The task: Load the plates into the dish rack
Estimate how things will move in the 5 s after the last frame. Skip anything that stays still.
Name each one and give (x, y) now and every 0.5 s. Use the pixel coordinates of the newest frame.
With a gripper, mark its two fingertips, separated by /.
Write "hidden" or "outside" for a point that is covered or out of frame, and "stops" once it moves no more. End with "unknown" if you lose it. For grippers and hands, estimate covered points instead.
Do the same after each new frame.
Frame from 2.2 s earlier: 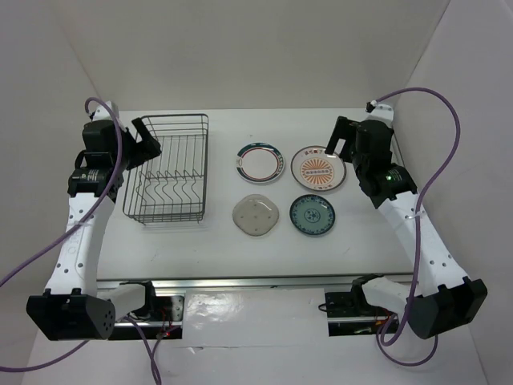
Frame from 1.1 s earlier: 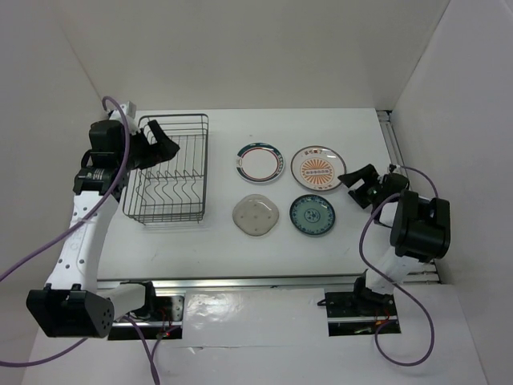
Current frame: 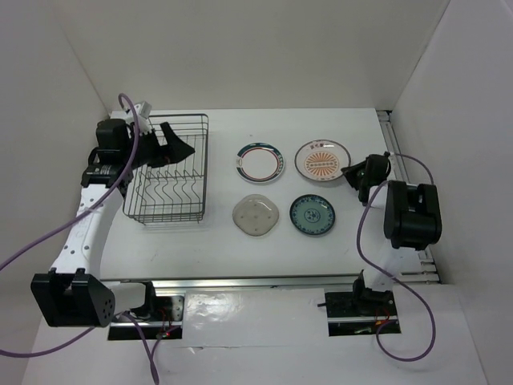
orange sunburst plate: (322, 160) (285, 141) (237, 162) (214, 165) (138, 134) hidden hidden hidden hidden (151, 177) (151, 177)
robot's left gripper: (173, 153)/(194, 149) (200, 159)/(213, 158) (199, 161)/(212, 159) (197, 160)/(197, 160) (114, 135)/(114, 135) (115, 155)/(115, 155) (122, 161)/(122, 161) (131, 163)/(131, 163) (132, 172)/(139, 171) (132, 158)/(164, 155) (169, 159)/(196, 161)
robot's right gripper: (343, 169)/(343, 170) (306, 140)/(306, 140) (261, 159)/(262, 159) (244, 159)/(260, 157) (249, 162)/(266, 157) (253, 169)/(270, 163) (259, 170)/(275, 165) (260, 176)/(277, 172) (263, 174)/(279, 170) (294, 149)/(313, 155) (283, 157)/(297, 162)

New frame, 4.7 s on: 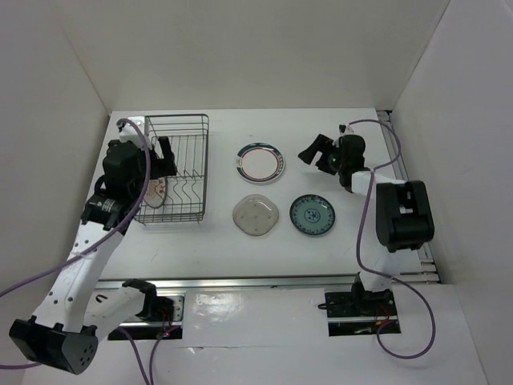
white plate with green and red rim: (260, 163) (259, 163) (256, 163) (259, 166) (241, 146) (234, 150) (229, 159) (208, 158) (170, 157) hidden (159, 176)
robot's left gripper: (142, 155)/(173, 153) (172, 160)/(197, 160) (178, 165)/(202, 166) (182, 167)/(205, 167) (192, 170)/(212, 169) (196, 162)/(214, 164) (197, 162)/(211, 162) (202, 164)/(202, 164) (154, 158)/(154, 158) (140, 164)/(140, 164) (144, 168)/(144, 168)
robot's right gripper: (298, 155)/(315, 162) (279, 155)/(292, 160) (272, 162)/(278, 164) (278, 169)/(278, 169) (269, 135)/(269, 135) (261, 147)/(261, 147) (258, 151)/(258, 151) (243, 158)/(253, 156) (248, 162)/(261, 159) (256, 171)/(269, 168) (259, 173)/(272, 171)

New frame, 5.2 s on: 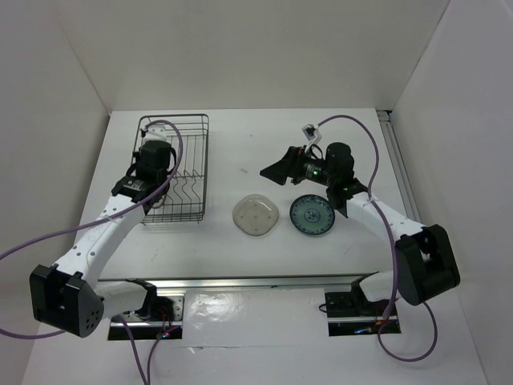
blue patterned plate: (312, 214) (312, 214) (312, 214) (312, 214) (312, 214) (310, 214) (315, 197) (263, 188) (239, 183) (207, 166) (166, 165)
robot's left gripper: (146, 170)/(146, 170) (143, 171)/(162, 171) (164, 164)/(193, 166) (202, 168)/(223, 173) (207, 168)/(226, 174) (208, 168)/(227, 174) (220, 167)/(237, 170) (226, 166)/(241, 169) (234, 172)/(234, 172) (180, 144)/(180, 144) (147, 156)/(147, 156)
robot's right gripper: (261, 171)/(274, 169) (265, 174)/(279, 172) (311, 205)/(332, 217) (322, 225)/(339, 242) (321, 225)/(330, 235) (325, 229)/(325, 229) (330, 213)/(330, 213) (287, 192)/(287, 192) (270, 184)/(270, 184) (261, 179)/(279, 180) (264, 192)/(283, 191)

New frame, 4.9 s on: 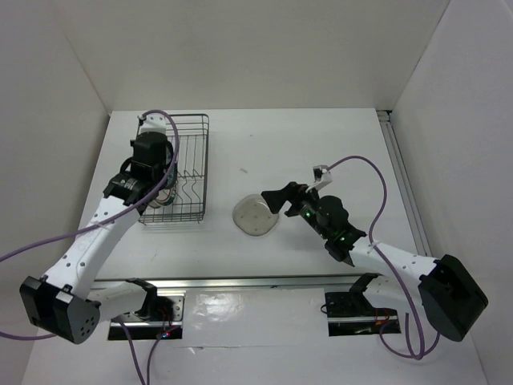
blue patterned plate: (165, 164) (170, 167) (175, 174) (181, 181) stops
smoky clear glass plate: (256, 215) (256, 215) (256, 215) (256, 215) (256, 215) (250, 214) (256, 192) (257, 183) (234, 169) (197, 145) (177, 155)
robot's left gripper: (147, 155)/(147, 155) (153, 157)/(153, 157) (163, 163)/(163, 163) (167, 168)/(178, 169) (165, 156)/(194, 158) (178, 156)/(206, 160) (211, 161)/(232, 168) (226, 168)/(242, 175) (236, 174)/(236, 174) (178, 143)/(178, 143) (154, 153)/(154, 153)
robot's right gripper: (263, 191)/(282, 191) (271, 198)/(289, 197) (273, 199)/(291, 199) (278, 209)/(298, 215) (279, 216)/(291, 220) (271, 217)/(272, 217) (280, 198)/(280, 198) (283, 184)/(283, 184) (275, 183)/(282, 185) (268, 186)/(289, 190) (272, 194)/(293, 198)

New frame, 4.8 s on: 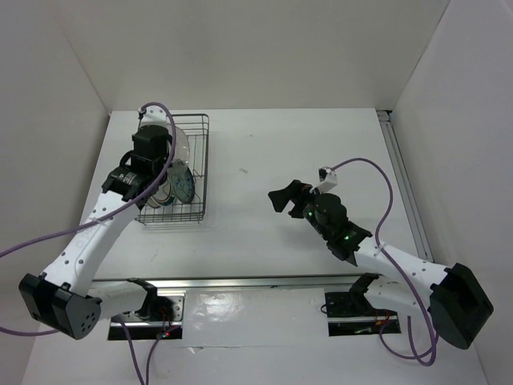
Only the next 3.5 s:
smoky clear glass plate: (175, 149) (181, 167) (185, 173) (186, 175) (187, 176) (190, 180) stops
robot's left gripper: (155, 150)/(155, 150) (161, 163)/(161, 163) (167, 163)/(167, 163) (167, 163)/(167, 163) (169, 163)/(169, 163) (161, 165)/(189, 168) (150, 157)/(182, 158) (144, 201)/(174, 202)
robot's right gripper: (270, 193)/(291, 196) (273, 197)/(294, 200) (276, 196)/(297, 199) (277, 196)/(297, 199) (277, 196)/(297, 199) (278, 197)/(298, 200) (299, 163)/(330, 165) (336, 177)/(370, 178)

